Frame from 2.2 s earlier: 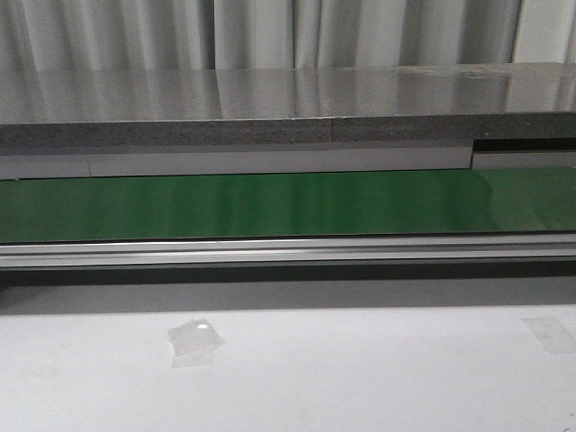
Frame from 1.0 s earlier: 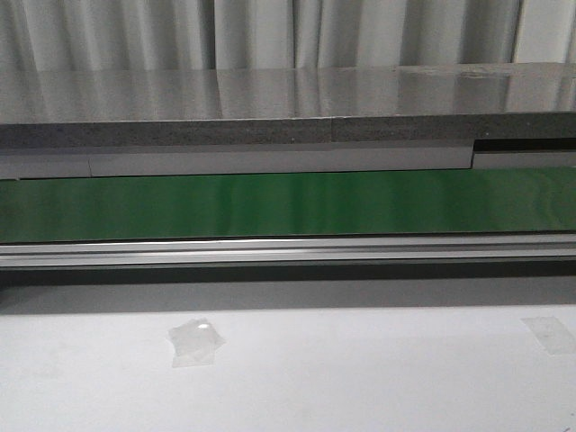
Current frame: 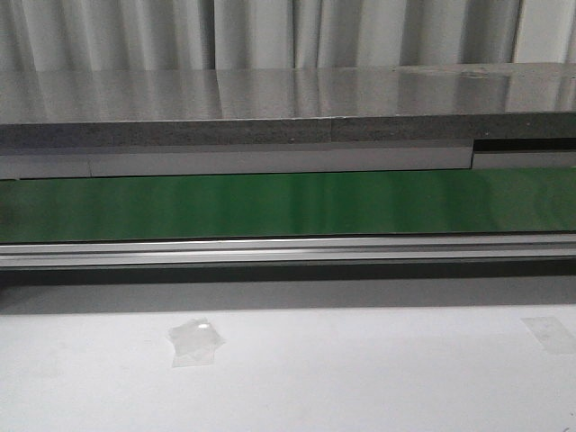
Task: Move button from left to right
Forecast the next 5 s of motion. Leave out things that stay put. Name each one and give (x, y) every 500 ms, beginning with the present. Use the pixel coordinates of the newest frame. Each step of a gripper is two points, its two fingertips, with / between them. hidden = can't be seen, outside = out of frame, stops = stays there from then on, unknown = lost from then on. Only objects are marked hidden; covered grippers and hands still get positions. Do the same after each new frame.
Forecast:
black push button with orange cap: hidden (3, 179) (21, 186) (55, 188) (93, 187) (132, 186) (173, 185) (215, 184) (255, 183) (295, 182) (336, 181)

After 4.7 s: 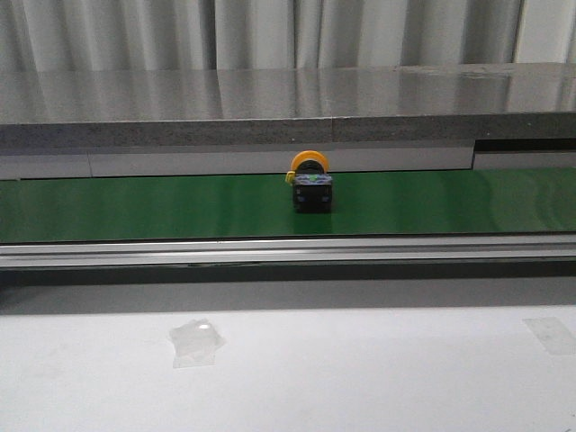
black push button with orange cap: (311, 182) (352, 181) (394, 181) (436, 180) (470, 179) (496, 115) hidden hidden hidden hidden hidden
robot's right gripper: outside outside (497, 89)/(568, 98) (436, 146)/(497, 146) (449, 197)/(499, 190) (466, 142)/(500, 138) outside outside outside outside outside

